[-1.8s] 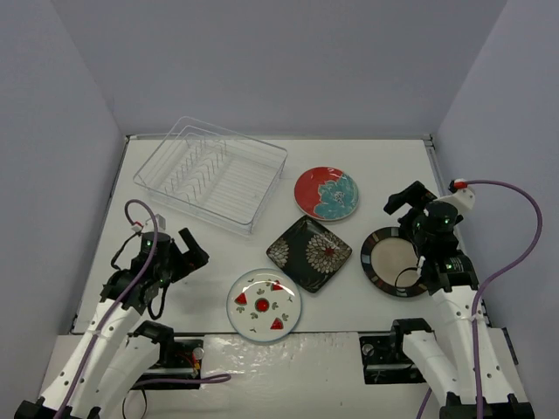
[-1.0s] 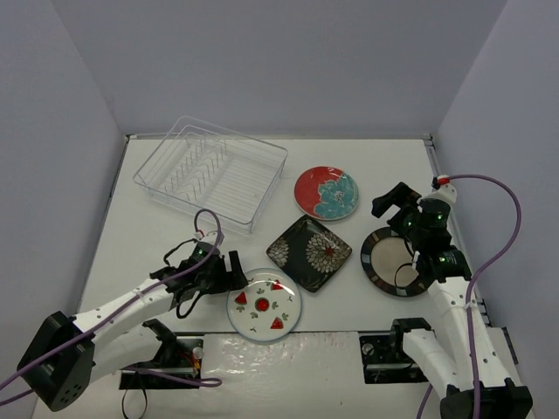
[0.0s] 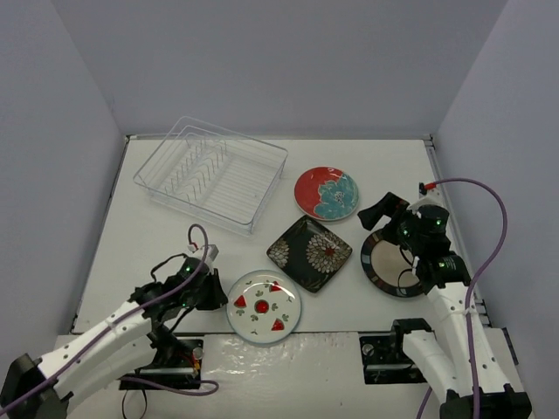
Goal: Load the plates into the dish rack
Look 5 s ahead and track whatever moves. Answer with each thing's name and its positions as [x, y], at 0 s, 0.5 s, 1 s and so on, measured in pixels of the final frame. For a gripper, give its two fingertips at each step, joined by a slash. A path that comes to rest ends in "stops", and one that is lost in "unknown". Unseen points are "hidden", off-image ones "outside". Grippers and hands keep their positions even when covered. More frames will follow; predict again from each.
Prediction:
white watermelon-pattern plate: [264, 306] [264, 306] [264, 306] [262, 307] [261, 318] [262, 326] [266, 319] [271, 313] [274, 306] [275, 303] [279, 300]
robot's left gripper: [225, 298]/[227, 298] [224, 293]/[225, 293] [222, 303]/[224, 303] [224, 303]/[225, 303] [226, 301]/[227, 301] [228, 300]/[229, 300] [222, 302]/[223, 302] [214, 295]/[224, 295] [220, 291]/[239, 289] [236, 295]/[242, 294] [244, 293]/[246, 293]
robot's right gripper: [359, 213]/[384, 225] [327, 234]/[349, 235] [298, 300]/[322, 297] [282, 305]/[304, 304] [279, 302]/[288, 303] [289, 311]/[302, 310] [289, 320]/[293, 320] [295, 311]/[297, 311] [305, 297]/[307, 298] stops

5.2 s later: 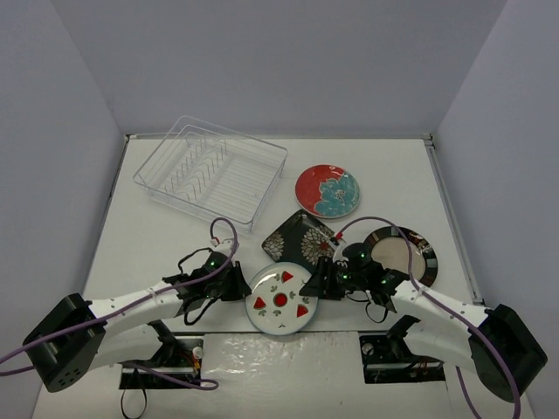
white watermelon-pattern plate: [281, 299] [280, 300] [278, 299] [286, 205] [267, 100] [236, 129] [221, 133] [214, 137] [211, 140] stops
robot's left gripper: [248, 292]/[250, 292] [247, 292]/[248, 292] [235, 288]/[246, 287] [175, 203]/[207, 188] [153, 188]/[181, 169] [166, 194]/[191, 176] [174, 208]/[197, 190] [178, 211]/[197, 197] [183, 211]/[199, 200] [187, 210]/[203, 200] [187, 209]/[203, 200]
robot's right gripper: [300, 294]/[309, 296] [296, 297]/[302, 299] [297, 289]/[299, 289] [306, 205]/[310, 204] [278, 96]/[282, 94] [247, 122]/[249, 120] [232, 127]/[234, 125] [225, 131]/[227, 129] [219, 135]/[221, 133] [213, 137]/[232, 120] [213, 138]/[236, 119]

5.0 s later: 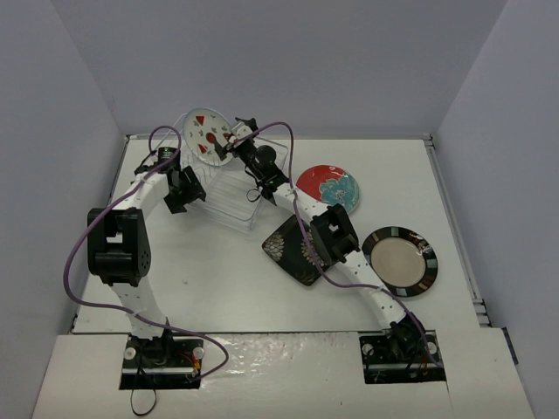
red and teal flower plate: [328, 191] [328, 191] [328, 191] [328, 191] [328, 191] [327, 191] [330, 190] [328, 175] [322, 143] [281, 124] [247, 138]
robot's left gripper: [187, 209]/[203, 200] [181, 204]/[205, 191] [180, 172]/[211, 161] [196, 177]/[228, 170] [194, 187]/[226, 179] [179, 206]/[208, 193] [181, 206]/[210, 193] [183, 202]/[212, 189] [176, 207]/[203, 192] [171, 207]/[198, 191] [170, 207]/[196, 190]
robot's right gripper: [212, 139]/[235, 120] [229, 103]/[258, 87] [327, 108]/[359, 112] [370, 172]/[388, 189] [354, 186]/[366, 203] [342, 191]/[350, 200] [348, 200]/[349, 201] [371, 172]/[372, 173] [350, 138]/[353, 138] [299, 98]/[302, 98] [264, 118]/[266, 118]

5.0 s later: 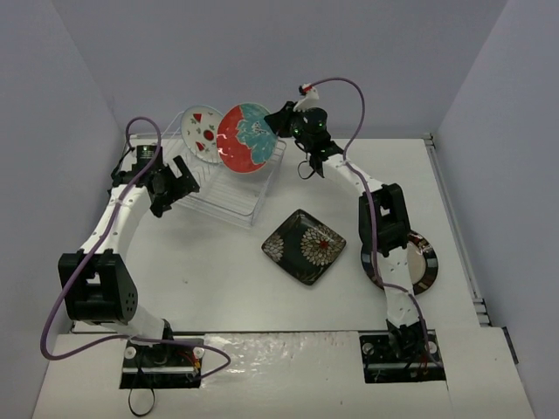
red and teal flower plate: [247, 138] [234, 135] [219, 139] [204, 144] [199, 154] [195, 154] [190, 154] stops
robot's left gripper: [170, 207]/[196, 190] [168, 209]/[194, 192] [166, 209]/[192, 191] [167, 210]/[192, 192] [168, 211]/[193, 193] [170, 210]/[195, 192] [171, 210]/[196, 192] [182, 206]/[210, 192] [234, 212]/[264, 217] [249, 225]/[277, 233] [248, 225]/[276, 233]
robot's right gripper: [265, 119]/[267, 119] [248, 111]/[250, 110] [218, 110]/[221, 108] [211, 120]/[213, 119] [202, 135]/[203, 134] [192, 145]/[210, 121] [198, 137]/[220, 114] [306, 94]/[339, 92] [337, 202]/[366, 212] [329, 246]/[352, 261] [329, 233]/[347, 249]

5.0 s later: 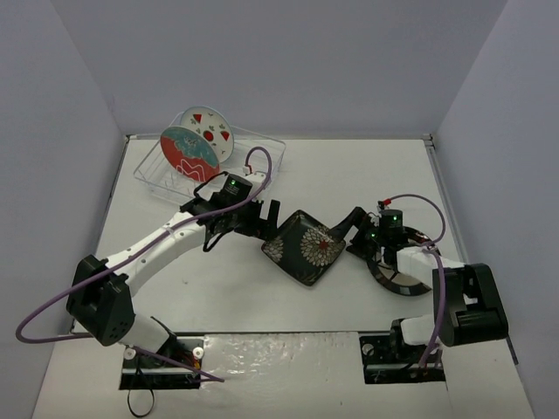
black square floral plate: [304, 247] [304, 248] [305, 250] [306, 251] [300, 251] [305, 245] [319, 235] [338, 170] [275, 136] [229, 141] [196, 148]
robot's left gripper: [248, 225]/[276, 233] [249, 226]/[277, 234] [245, 225]/[273, 232] [245, 224]/[273, 230] [244, 223]/[273, 230] [241, 221]/[270, 227] [239, 219]/[268, 225] [214, 203]/[244, 201] [172, 205]/[201, 191] [155, 212]/[183, 194] [151, 214]/[179, 196]
robot's right gripper: [329, 232]/[347, 248] [323, 230]/[337, 242] [322, 233]/[333, 243] [324, 244]/[337, 255] [323, 252]/[328, 260] [327, 259]/[328, 260] [344, 245]/[345, 246] [364, 192]/[366, 192] [306, 125]/[309, 123] [248, 121]/[250, 120] [212, 129]/[214, 127]

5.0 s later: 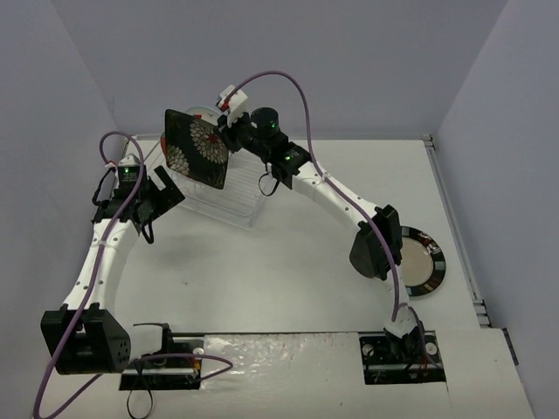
black square floral plate: [197, 148] [188, 148] [186, 137] [186, 152] [188, 156] [188, 159] stops
robot's left gripper: [151, 214]/[179, 196] [150, 215]/[177, 195] [150, 219]/[177, 199] [147, 222]/[173, 200] [148, 222]/[173, 200] [150, 222]/[175, 200] [153, 221]/[177, 200] [152, 222]/[177, 201] [171, 207]/[200, 193] [231, 192]/[260, 191] [240, 186]/[268, 186]
robot's right gripper: [214, 129]/[216, 127] [201, 129]/[203, 127] [198, 122]/[200, 119] [195, 136]/[197, 134] [198, 143]/[200, 141] [198, 147]/[200, 145] [188, 156]/[206, 136] [201, 134]/[228, 114] [347, 127]/[380, 137] [437, 223]/[457, 252] [432, 256]/[444, 287]

